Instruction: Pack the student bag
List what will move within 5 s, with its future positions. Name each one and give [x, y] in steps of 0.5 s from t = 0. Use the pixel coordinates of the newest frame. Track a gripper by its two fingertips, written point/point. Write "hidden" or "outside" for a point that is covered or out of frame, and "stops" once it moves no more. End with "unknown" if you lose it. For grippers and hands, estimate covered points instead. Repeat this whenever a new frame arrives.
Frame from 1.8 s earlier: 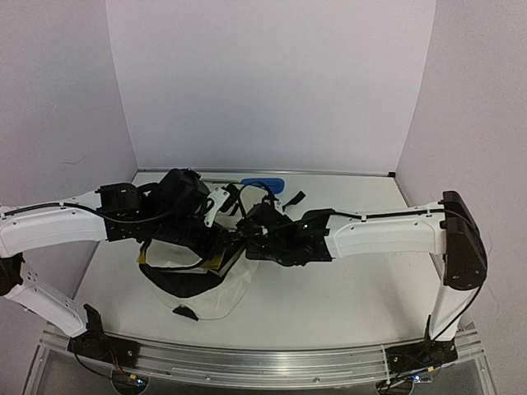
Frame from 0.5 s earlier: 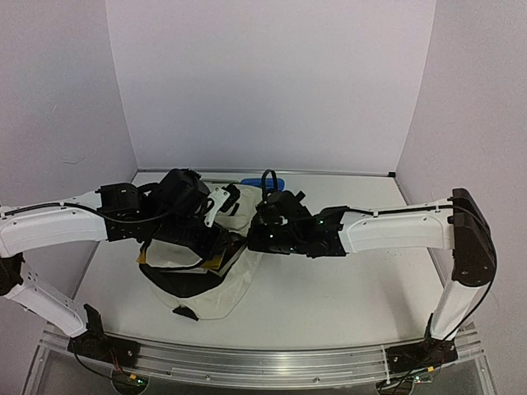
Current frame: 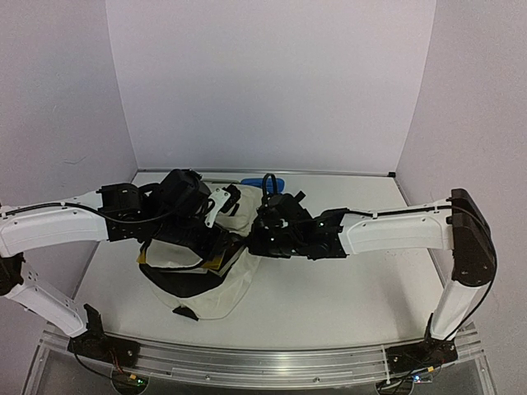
cream backpack: [203, 250] [203, 250] [205, 252] [205, 252] [205, 250] [206, 249] [207, 246] [211, 234] [214, 225] stops
robot's left gripper: [230, 244]/[231, 244] [230, 244]/[231, 245] [231, 242]/[247, 252] [217, 213]/[248, 226] [239, 219]/[248, 225] [244, 222]/[246, 223] [245, 214]/[247, 214] [246, 195]/[248, 195] [249, 188]/[251, 188] [197, 185]/[224, 183] [141, 231]/[161, 218]
robot's right gripper: [247, 242]/[254, 243] [248, 243]/[248, 243] [251, 255]/[251, 255] [254, 255]/[254, 255] [256, 255]/[256, 255] [255, 260]/[255, 260] [248, 269]/[248, 269] [245, 268]/[245, 268] [240, 263]/[240, 263] [245, 261]/[246, 261] [245, 262]/[245, 262]

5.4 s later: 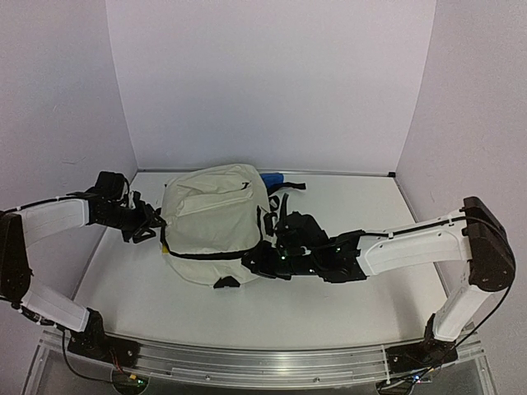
cream backpack: [214, 225] [215, 225] [216, 225] [224, 226] [233, 226] [236, 230] [236, 231] [237, 231] [239, 231] stops
robot's left gripper: [155, 233]/[165, 224] [163, 234]/[165, 232] [162, 224]/[163, 223] [178, 220]/[179, 219] [187, 216]/[188, 215] [183, 214]/[196, 205] [201, 205]/[221, 208] [246, 250]/[265, 273] [263, 266]/[266, 270] [260, 264]/[260, 265] [243, 255]/[243, 255]
robot's right gripper: [245, 262]/[245, 262] [245, 262]/[245, 262] [246, 260]/[247, 260] [256, 246]/[256, 246] [251, 252]/[251, 252] [243, 248]/[243, 248] [243, 261]/[257, 264] [291, 214]/[315, 228] [296, 223]/[320, 238] [287, 233]/[311, 246] [273, 238]/[294, 249]

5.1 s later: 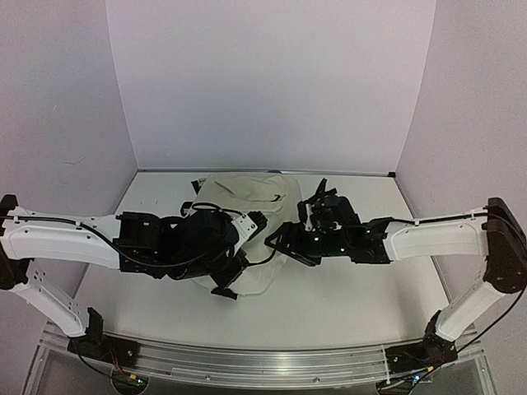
cream backpack: [242, 231] [242, 231] [243, 228] [244, 226] [244, 226] [245, 227] [245, 228] [246, 228] [247, 228] [252, 228] [255, 231]
robot's left gripper: [242, 256]/[243, 256] [228, 255]/[228, 256] [206, 242]/[206, 243] [195, 232]/[195, 232] [188, 228]/[189, 228] [180, 226]/[180, 226] [195, 227]/[196, 227] [193, 224]/[194, 224] [188, 223]/[189, 223] [183, 222]/[183, 222] [187, 216]/[187, 216]
robot's right gripper: [267, 242]/[286, 252] [262, 249]/[262, 250] [268, 242]/[269, 242] [274, 239]/[274, 239] [282, 236]/[282, 236] [289, 236]/[289, 236] [249, 220]/[273, 213] [210, 274]/[224, 256] [221, 258]/[221, 257] [238, 260]/[239, 259] [245, 267]/[245, 266]

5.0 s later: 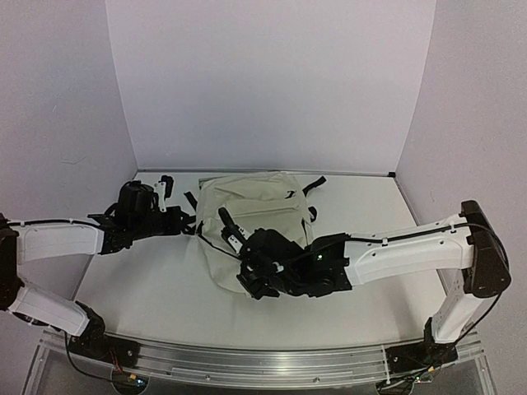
cream backpack: [254, 230] [256, 232] [264, 234] [275, 229] [283, 229] [298, 238] [310, 254] stops
robot's left gripper: [186, 216]/[186, 216] [191, 209]/[191, 209] [175, 197]/[189, 194] [201, 195]/[219, 189] [224, 205]/[227, 204] [246, 250]/[248, 250] [219, 220]/[241, 216] [228, 219]/[247, 211] [232, 217]/[250, 209] [237, 217]/[250, 212] [245, 214]/[246, 214]
robot's right gripper: [245, 266]/[245, 266] [247, 273]/[247, 273] [289, 270]/[290, 270] [327, 238]/[353, 239] [332, 229]/[365, 237] [322, 212]/[353, 222] [296, 191]/[316, 193] [291, 194]/[305, 193] [295, 198]/[301, 197] [298, 198]/[298, 198] [294, 195]/[298, 194]

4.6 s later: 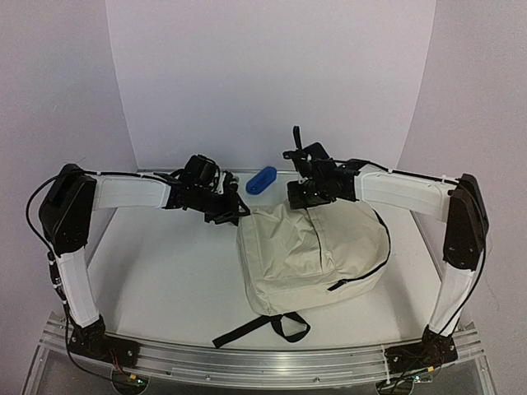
cream backpack: [310, 254] [310, 254] [310, 254] [309, 253] [308, 253] [300, 250] [294, 249] [291, 248] [288, 247] stops
robot's left gripper: [239, 217]/[249, 213] [245, 213]/[246, 213] [246, 213]/[246, 213] [246, 212]/[247, 212] [245, 212]/[246, 211] [234, 205]/[234, 205] [231, 204]/[232, 204] [231, 203]/[231, 202] [230, 201]/[231, 200] [226, 201]/[232, 197] [226, 187]/[251, 187]
robot's right gripper: [298, 197]/[298, 197] [295, 196]/[302, 195] [293, 198]/[300, 196] [293, 202]/[299, 200] [293, 204]/[294, 204] [286, 220]/[286, 220] [290, 229]/[290, 229] [290, 249]/[290, 249] [281, 280]/[281, 280] [276, 280]/[286, 278] [287, 211]/[320, 212]

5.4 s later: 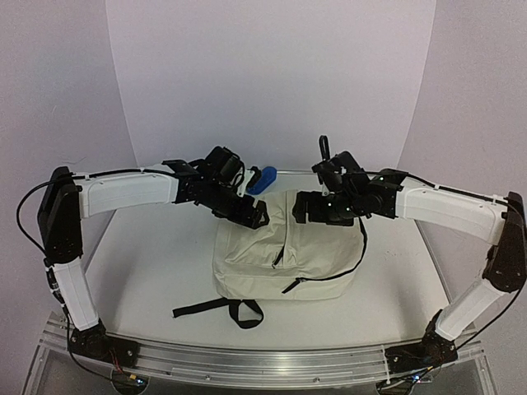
cream backpack: [286, 247] [286, 247] [286, 247] [286, 247] [285, 246] [284, 245] [285, 245] [284, 245] [282, 245] [286, 245] [299, 248]
robot's left gripper: [241, 215]/[267, 223] [245, 213]/[263, 220] [257, 220]/[258, 220] [255, 218]/[255, 218] [242, 212]/[242, 212] [228, 210]/[234, 210] [250, 192]/[284, 201] [248, 205]/[267, 215] [255, 204]/[255, 204] [224, 181]/[255, 186] [194, 167]/[218, 167]
robot's right gripper: [294, 212]/[328, 215] [288, 211]/[324, 213] [283, 220]/[319, 219] [293, 221]/[317, 220] [313, 220]/[313, 220] [309, 219]/[310, 219] [305, 215]/[305, 215] [306, 215]/[306, 215] [307, 218]/[307, 218] [316, 220]/[316, 220] [341, 217]/[341, 217]

